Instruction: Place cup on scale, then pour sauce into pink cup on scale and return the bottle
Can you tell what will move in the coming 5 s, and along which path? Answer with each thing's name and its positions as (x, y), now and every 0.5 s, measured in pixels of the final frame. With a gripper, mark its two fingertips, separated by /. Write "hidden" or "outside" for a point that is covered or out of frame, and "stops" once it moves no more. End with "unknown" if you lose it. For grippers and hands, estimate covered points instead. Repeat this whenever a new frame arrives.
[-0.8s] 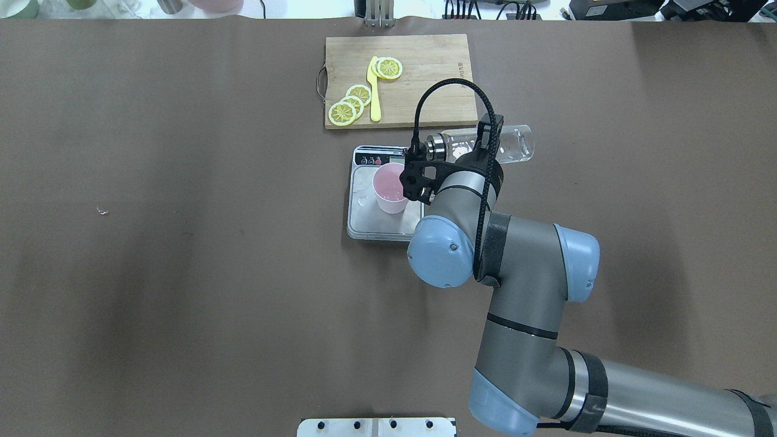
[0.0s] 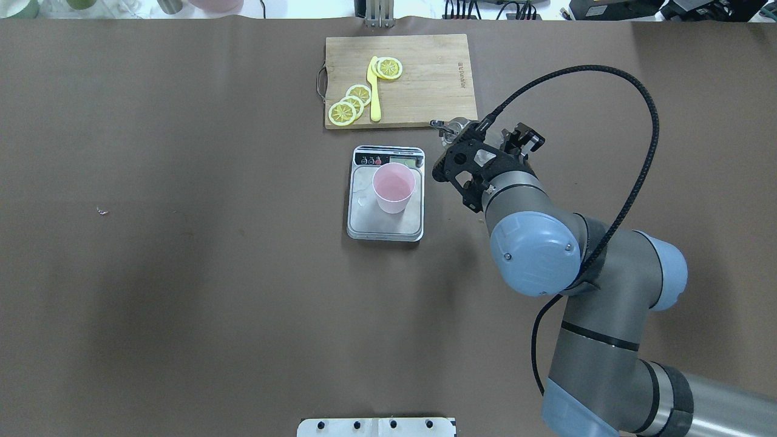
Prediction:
clear glass sauce bottle with metal spout: (472, 146) (493, 149) (517, 152) (525, 164) (519, 173) (518, 181) (523, 186) (523, 190) stops
robot's right gripper: (479, 164)/(504, 135) (483, 168)/(515, 148) (510, 169)/(542, 153) (500, 175)/(529, 161) (492, 179)/(520, 165) (491, 187)/(519, 174) (497, 192)/(524, 179) (499, 195)/(527, 182) (497, 194)/(525, 181) (494, 197)/(532, 179) (501, 200)/(540, 182)

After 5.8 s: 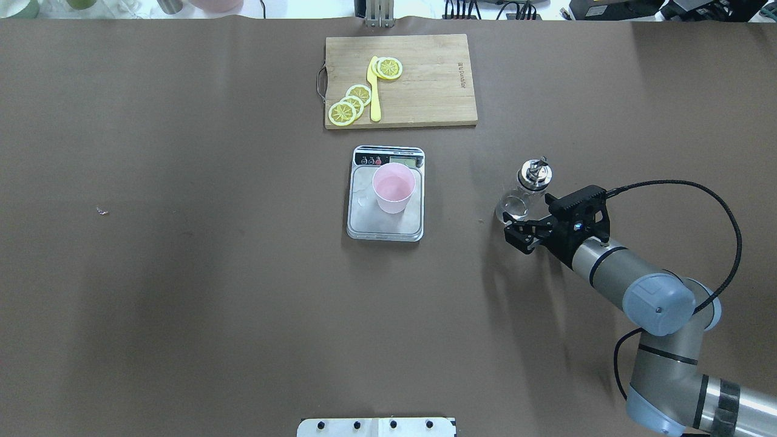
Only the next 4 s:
robot's right gripper: (505, 214)/(544, 197) (521, 222)/(560, 205) (565, 231)/(607, 212) (601, 201)/(646, 185) (635, 146)/(678, 135) (680, 112)/(725, 105) (747, 91)/outside outside outside

